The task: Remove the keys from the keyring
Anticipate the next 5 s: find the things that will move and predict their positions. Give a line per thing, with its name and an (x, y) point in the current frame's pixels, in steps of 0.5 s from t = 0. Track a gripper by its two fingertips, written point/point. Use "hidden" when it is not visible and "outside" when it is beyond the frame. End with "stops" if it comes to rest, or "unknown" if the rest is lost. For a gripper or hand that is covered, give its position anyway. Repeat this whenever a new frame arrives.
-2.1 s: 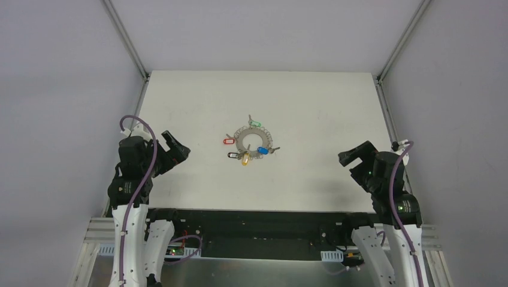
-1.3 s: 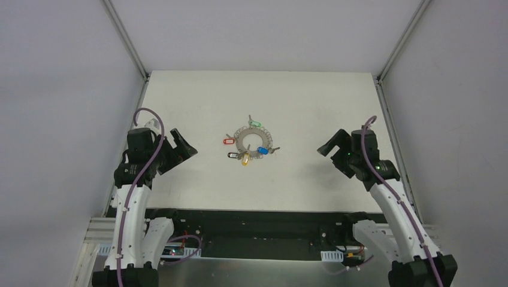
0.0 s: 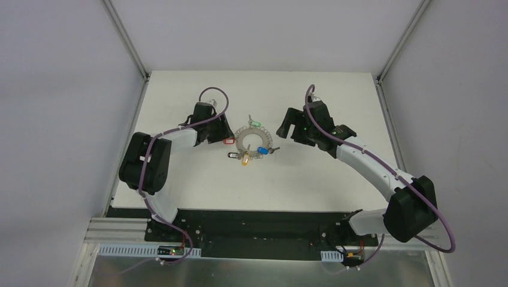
large metal keyring disc: (253, 142) (253, 142) (254, 143) (255, 145) (252, 155) (246, 163) (252, 155) (250, 154) (250, 157) (253, 164) (243, 166)
key with red tag: (229, 140) (230, 142) (234, 141) (239, 140) (240, 140) (242, 142) (243, 142) (244, 143) stops
key with green tag: (254, 122) (254, 122) (257, 130) (261, 144) (263, 171) (251, 158) (266, 140) hidden hidden hidden (265, 173)
key with blue tag: (267, 151) (267, 151) (269, 152) (272, 154) (255, 166) (250, 183) (244, 177) (237, 171) (240, 172) (255, 180) (242, 190)
key with yellow tag: (246, 157) (246, 157) (254, 158) (265, 159) (237, 155) (249, 177) (249, 174) (236, 172) (232, 172) hidden hidden
key with black tag: (235, 155) (235, 155) (244, 156) (255, 157) (232, 149) (252, 175) (248, 173) (234, 171) (231, 171) hidden hidden
robot's left gripper: (223, 138)/(233, 135) (233, 139)/(235, 139) (234, 140)/(234, 140) (245, 135)/(246, 135) (247, 135)/(248, 135) (250, 139)/(251, 139) (251, 140)/(251, 140) stops
robot's right gripper: (278, 132)/(297, 137) (276, 133)/(295, 138) (275, 138)/(294, 142) (277, 147)/(292, 147) (270, 153)/(278, 148) (267, 151)/(272, 145) (265, 154)/(269, 148) (262, 154)/(266, 148) (260, 153)/(262, 150) (258, 157)/(260, 152) (256, 159)/(258, 155)

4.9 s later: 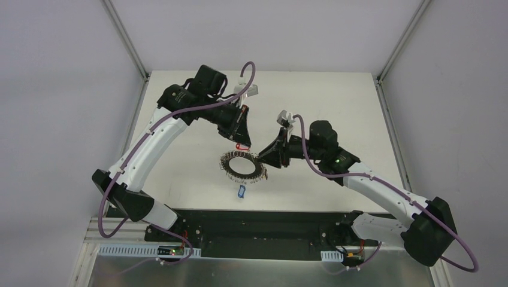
large metal keyring disc: (243, 166) (244, 165) (244, 163) (257, 157) (270, 141) (268, 127) (265, 116) (264, 115) (264, 120) (262, 141) (244, 159)
key with red tag: (243, 147) (242, 147) (241, 147) (245, 148) (264, 148) (264, 140) (260, 130) (260, 127) (259, 127) (253, 138) (246, 151)
key with green tag: (265, 174) (267, 171) (270, 171) (273, 165) (254, 132) (251, 128) (248, 121) hidden hidden hidden (231, 176)
key with blue tag: (241, 191) (248, 184) (252, 184) (262, 174) hidden hidden hidden hidden hidden (264, 151) hidden
robot's left gripper: (251, 143)/(252, 144) (250, 144)/(251, 144) (250, 144)/(250, 144) (242, 145)/(245, 147) (244, 144)/(252, 150) (248, 141)/(256, 148) (253, 126)/(261, 135) (259, 122)/(265, 130) (263, 129)/(263, 129) (255, 143)/(256, 143) (249, 146)/(250, 147)
robot's right gripper: (257, 159)/(258, 155) (254, 162)/(255, 159) (250, 159)/(250, 158) (267, 148)/(267, 148) (278, 141)/(279, 141) (276, 121)/(277, 120) (273, 117)/(273, 117) (273, 116)/(273, 115) (276, 115)/(276, 115) (273, 142)/(275, 137) (278, 157)/(283, 151)

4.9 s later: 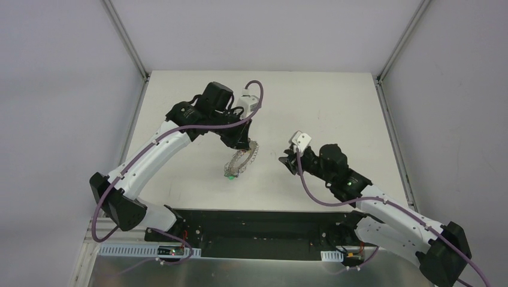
large metal keyring disc: (241, 159) (262, 162) (266, 164) (260, 167) (260, 171) (261, 170) (262, 167) (264, 168) (264, 169) (267, 166) (268, 164)
key with red tag: (245, 150) (255, 156) (258, 162) (257, 163) (260, 163) (261, 165) (261, 166) (262, 165) (262, 164) stops
key with blue tag: hidden hidden (260, 182) (247, 190) (253, 190) (254, 187) (255, 190) (265, 191) (268, 192) (268, 189) (263, 187)
key with yellow tag: hidden hidden (272, 182) (247, 182) (243, 178) (248, 182) (257, 190) (269, 191) (271, 191) (270, 190) (264, 188)
key with black tag: hidden hidden (270, 180) (248, 184) (242, 179) (248, 183) (256, 188) (268, 190) (270, 190) (269, 189) (264, 187)
robot's left gripper: (249, 146)/(249, 147) (260, 155)/(261, 155) (263, 160)/(264, 161) (263, 161)/(263, 161) (263, 163)/(263, 164) stops
robot's right gripper: (279, 158)/(284, 151) (274, 154)/(279, 148) (272, 154)/(277, 148) (264, 168)/(264, 165) (264, 170)/(264, 166) (264, 168)/(264, 164) (264, 165)/(264, 162) (264, 163)/(265, 159) (264, 162)/(264, 162) (270, 157)/(270, 157) (271, 151)/(271, 151)

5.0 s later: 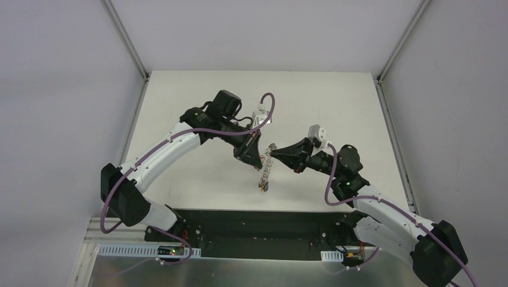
large metal keyring disc: (268, 164) (268, 160) (269, 163) (257, 170) (262, 171) (261, 171) (263, 170) (267, 168) (268, 162) stops
key with blue tag: (263, 187) (264, 182) (273, 184) (248, 191) (261, 188) (258, 194) (254, 194) (257, 189) (267, 186) (271, 178) (267, 185)
key with yellow tag: (264, 188) (267, 183) (278, 185) (273, 186) (276, 186) (266, 192) (257, 191) (254, 185) (268, 187) (280, 178) (280, 178)
key with black tag: (264, 187) (265, 181) (276, 183) (272, 186) (274, 187) (264, 191) (256, 190) (253, 184) (270, 186) (278, 177) (279, 178)
robot's right gripper: (271, 151)/(271, 151) (272, 146)/(272, 146) (273, 150)/(274, 149) (272, 160)/(274, 155) (268, 163)/(269, 157) (263, 162)/(264, 160) (268, 158)/(268, 158) (271, 155)/(271, 155) (270, 149)/(270, 149) (269, 148)/(269, 148) (269, 144)/(269, 144)

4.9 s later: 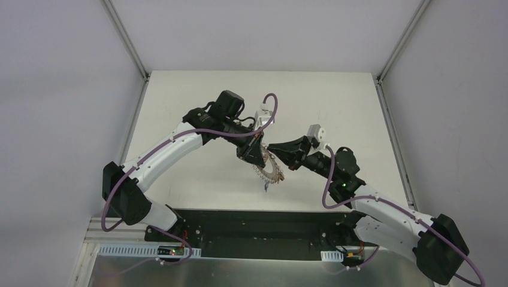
large metal keyring disc: (268, 163) (271, 162) (269, 160) (262, 164) (261, 166) (256, 162) (253, 163) (256, 159) (251, 165) (252, 167) (256, 167)
key with red tag: (264, 159) (263, 155) (261, 154) (258, 157) (257, 158) (254, 159) (250, 159) (251, 159) (252, 159) (253, 161) (253, 164)
key with green tag: hidden hidden hidden (267, 155) (267, 155) (261, 150) (257, 151) (259, 146) hidden hidden hidden
key with blue tag: (266, 186) (274, 181) (269, 181) (264, 185) (263, 185) (250, 185) (250, 186) (253, 181) (253, 186) (256, 186) (261, 184)
key with yellow tag: (280, 178) (282, 179) (272, 181) (258, 186) (256, 188) (254, 185) (252, 187) hidden hidden hidden (269, 183)
key with black tag: (279, 178) (279, 178) (271, 181) (261, 186) (259, 188) (253, 184) (252, 185) hidden hidden hidden (270, 182)
robot's left gripper: (266, 165)/(266, 165) (265, 159)/(265, 159) (262, 157)/(262, 157) (259, 160)/(259, 161) (258, 160)/(259, 160) (258, 159)/(258, 160) (254, 158)/(255, 158) (255, 157)/(256, 157) (255, 157)/(256, 157) (258, 159)/(259, 159) (258, 161)/(259, 161)
robot's right gripper: (269, 144)/(269, 144) (274, 146)/(274, 146) (271, 149)/(271, 149) (265, 161)/(267, 160) (270, 168)/(275, 160) (270, 169)/(275, 160) (256, 176)/(267, 156) (245, 171)/(261, 153) (261, 165)/(278, 148) (259, 174)/(271, 155) (259, 164)/(268, 148)

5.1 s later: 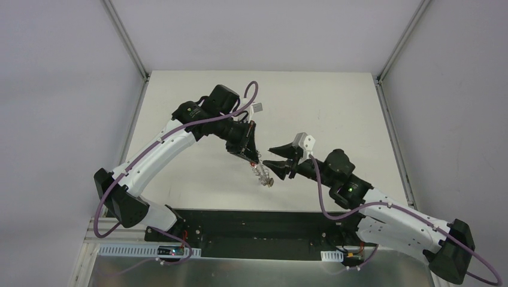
key with blue tag: (264, 182) (250, 190) (248, 187) (250, 192) (265, 192) (265, 191) (266, 188) (268, 186) (262, 189) (260, 193) (264, 192)
key with yellow tag: (269, 183) (251, 190) (247, 188) (251, 193) (260, 191) (245, 188) (237, 183) (257, 180) (277, 184) stops
key with black tag: (270, 182) (251, 191) (248, 189) (252, 194) (261, 191) (245, 187) (238, 182) (257, 179) (276, 183) stops
robot's right gripper: (263, 161)/(269, 150) (263, 167)/(265, 160) (261, 167)/(262, 161) (259, 166)/(260, 161) (261, 162)/(262, 155) (261, 161)/(263, 155) (261, 163)/(263, 157) (263, 164)/(264, 158) (265, 159)/(267, 152) (260, 161)/(261, 154) (258, 162)/(259, 157)

